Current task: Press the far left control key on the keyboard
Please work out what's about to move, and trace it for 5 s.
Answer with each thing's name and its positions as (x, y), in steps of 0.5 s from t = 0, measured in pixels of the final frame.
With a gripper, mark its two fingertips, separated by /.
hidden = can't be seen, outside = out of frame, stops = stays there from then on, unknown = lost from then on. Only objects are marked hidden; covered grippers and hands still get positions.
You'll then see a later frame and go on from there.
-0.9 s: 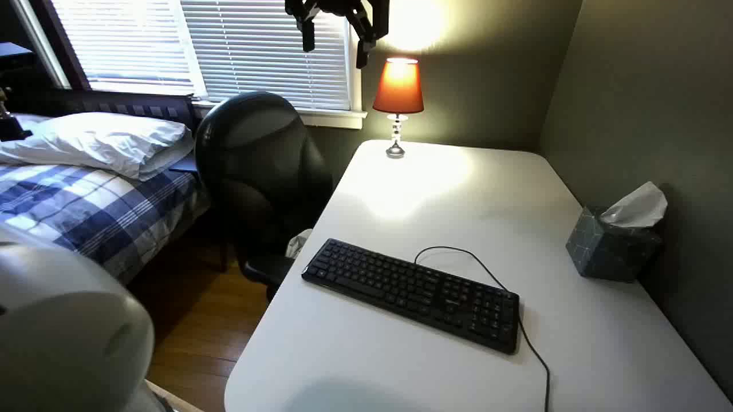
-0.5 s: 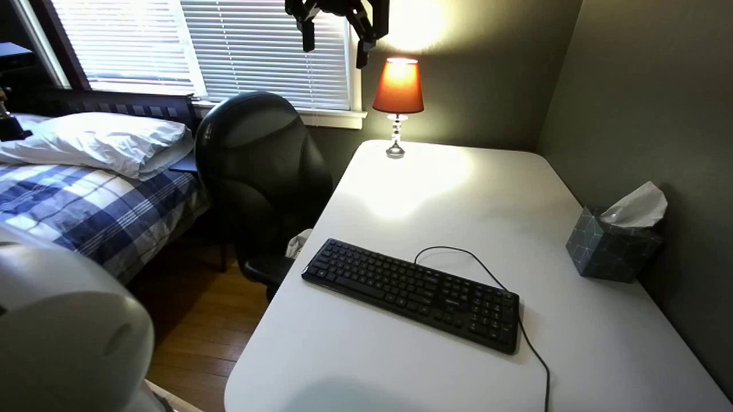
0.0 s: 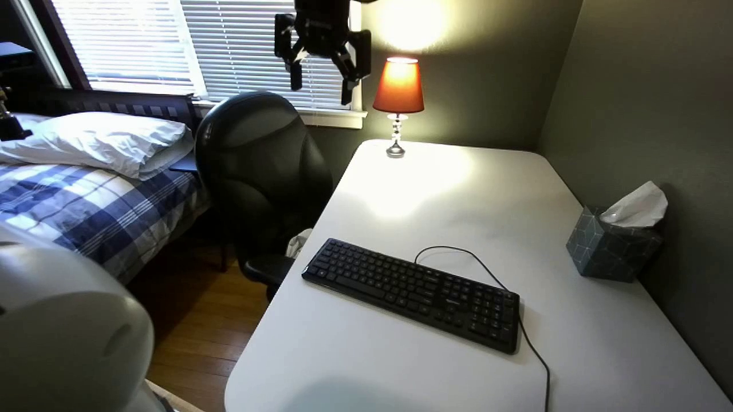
gripper: (346, 105)/(300, 93) (317, 182)/(275, 169) (315, 228)/(275, 214) (316, 225)/(277, 211) (315, 233)/(276, 220) (316, 246)/(283, 235) (309, 256)/(297, 253) (306, 261)/(306, 261) (305, 268)/(305, 267) stops

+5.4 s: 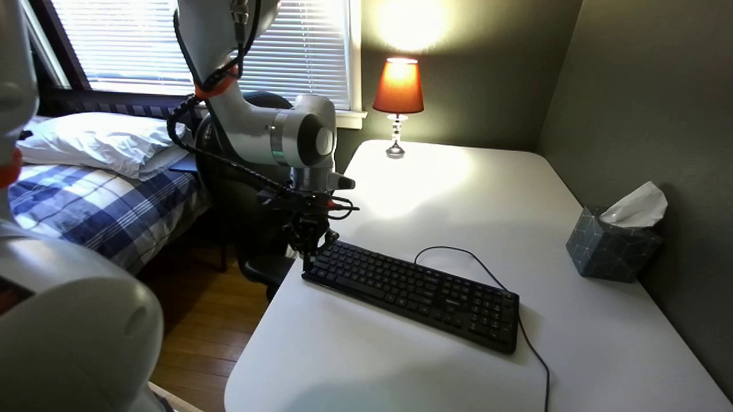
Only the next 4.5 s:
gripper: (309, 270)/(309, 270) (310, 270)/(310, 270) (310, 272)/(310, 272) (311, 272)/(310, 272) (311, 272)/(310, 272) (311, 272)/(310, 272) (311, 272)/(310, 272) (311, 271)/(310, 271) (311, 266)/(309, 265) (321, 259)/(296, 256)

